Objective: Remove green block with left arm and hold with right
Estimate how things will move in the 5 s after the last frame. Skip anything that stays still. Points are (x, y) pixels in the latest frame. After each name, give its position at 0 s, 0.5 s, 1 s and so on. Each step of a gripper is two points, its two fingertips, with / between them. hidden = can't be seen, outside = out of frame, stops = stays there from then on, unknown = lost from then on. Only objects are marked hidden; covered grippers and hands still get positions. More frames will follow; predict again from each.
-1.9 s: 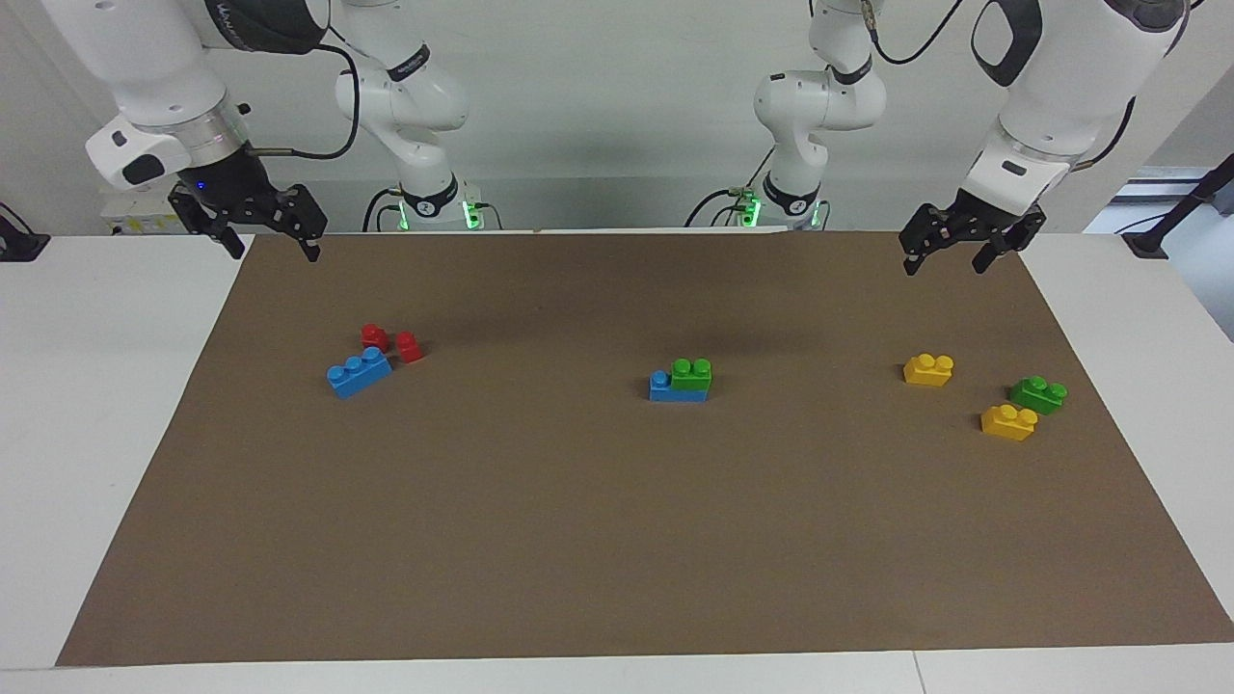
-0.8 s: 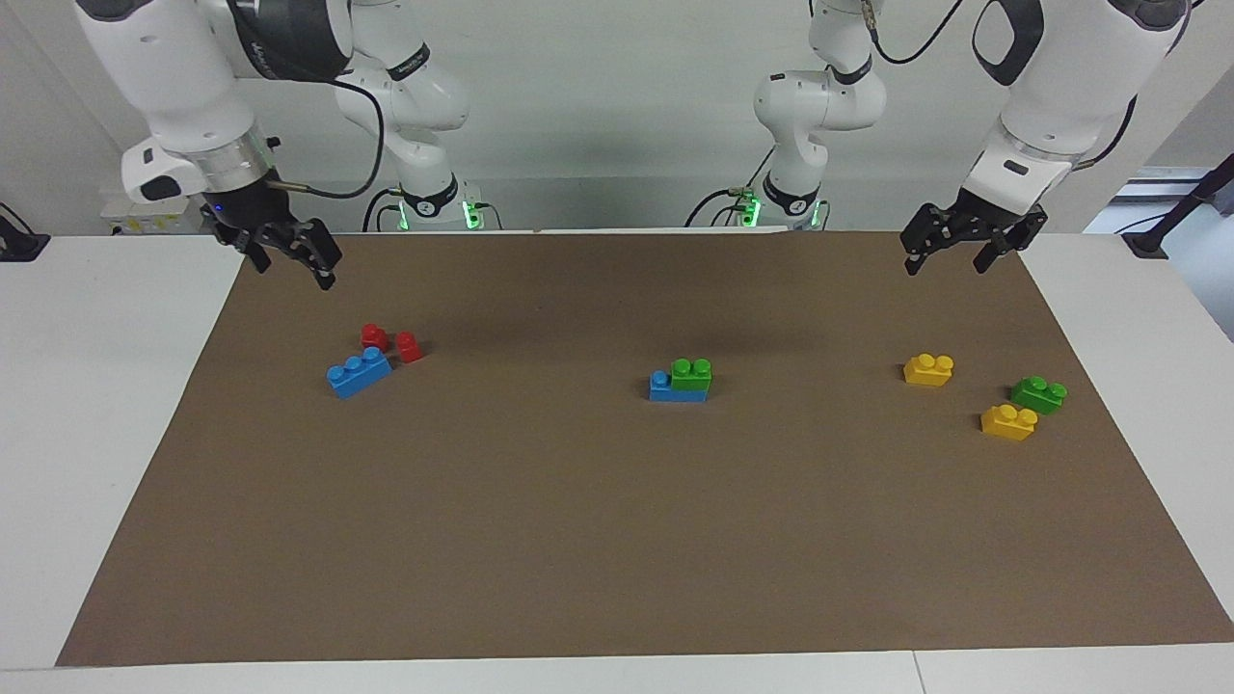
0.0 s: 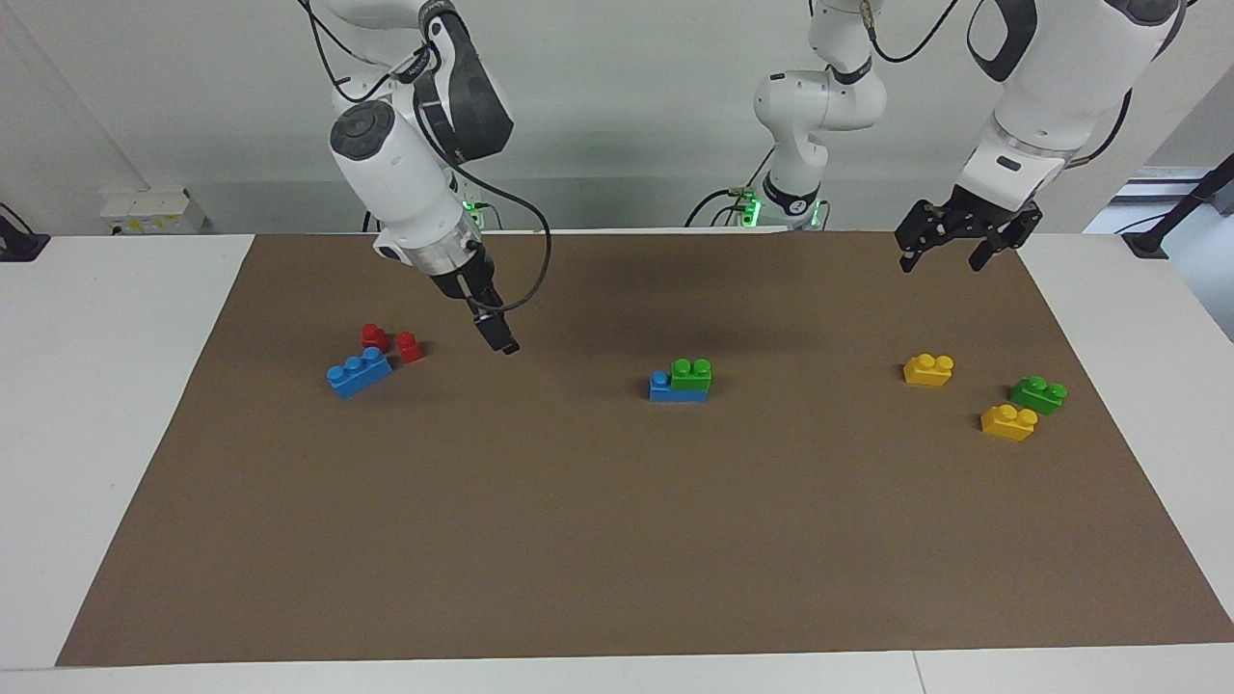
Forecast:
green block: (690, 374) (690, 374) (690, 374) (690, 374) (690, 374) (690, 374) (689, 370) (688, 370) (690, 370) (712, 354) (767, 334)
long blue block: (677, 387) (677, 387) (677, 387) (677, 387) (678, 387) (679, 387) (679, 383) (679, 383) (679, 385) (676, 388) (608, 398)
robot's left gripper: (911, 266)/(975, 264) (934, 261)/(997, 256) (907, 274)/(953, 250) (805, 298)/(822, 259) (748, 331)/(740, 290) (721, 372)/(707, 331) (708, 383)/(695, 343) (693, 388)/(682, 347) (689, 381)/(685, 366) (697, 370)/(693, 354) (755, 344)/(752, 328)
robot's right gripper: (502, 310)/(516, 351) (572, 331)/(580, 370) (608, 344)/(614, 383) (635, 352)/(639, 390) (646, 364)/(650, 400) (654, 365)/(657, 400) (657, 379)/(658, 394) (657, 380)/(658, 394) (657, 381)/(659, 395) (657, 382)/(658, 396) (609, 405)/(611, 420)

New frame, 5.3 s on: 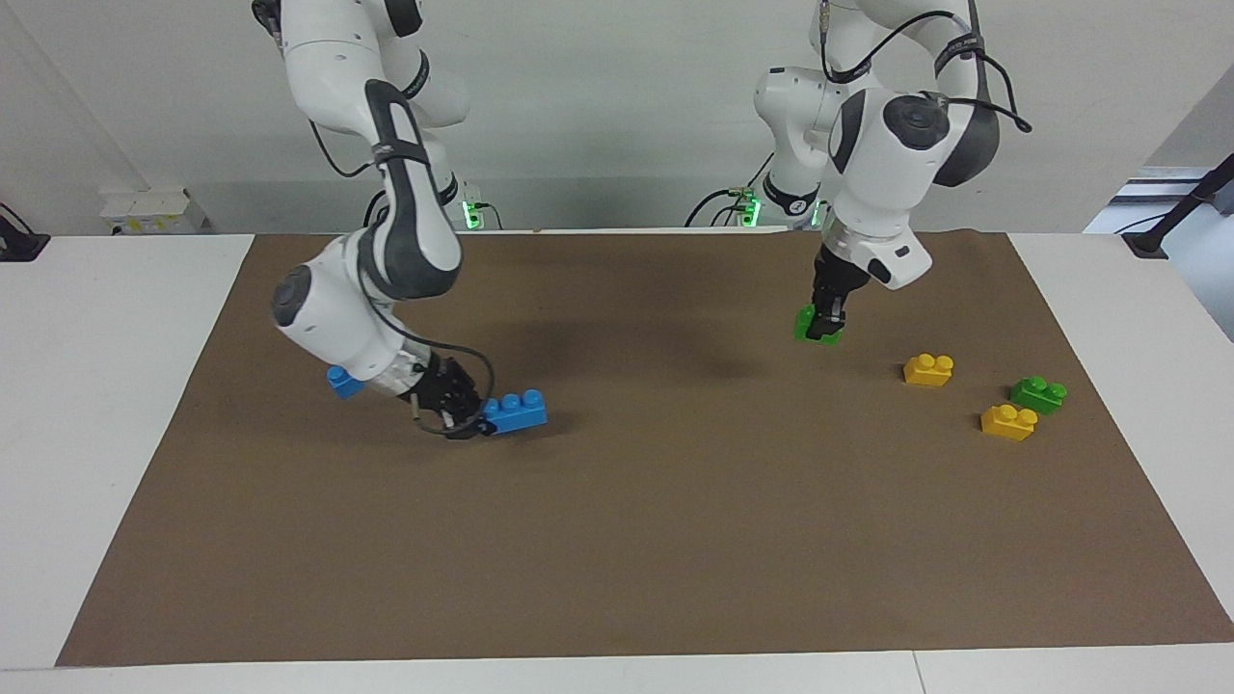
green block: (819, 326) (883, 341) (916, 393) (928, 442) (931, 452) stops
long blue block: (513, 411) (418, 406) stops
robot's left gripper: (810, 337)/(809, 321) (887, 355)/(889, 339) (918, 409)/(921, 393) (926, 450)/(929, 434) (928, 462)/(937, 438) (933, 467)/(952, 430) (955, 412)/(991, 385) (962, 309)/(1017, 298) (956, 259)/(1018, 258) stops
robot's right gripper: (498, 415)/(501, 431) (392, 408)/(392, 424) (386, 403)/(386, 420) (386, 392)/(385, 423) (366, 375)/(372, 418) (306, 318)/(354, 339) (251, 257)/(321, 259) (248, 275)/(318, 278) stops

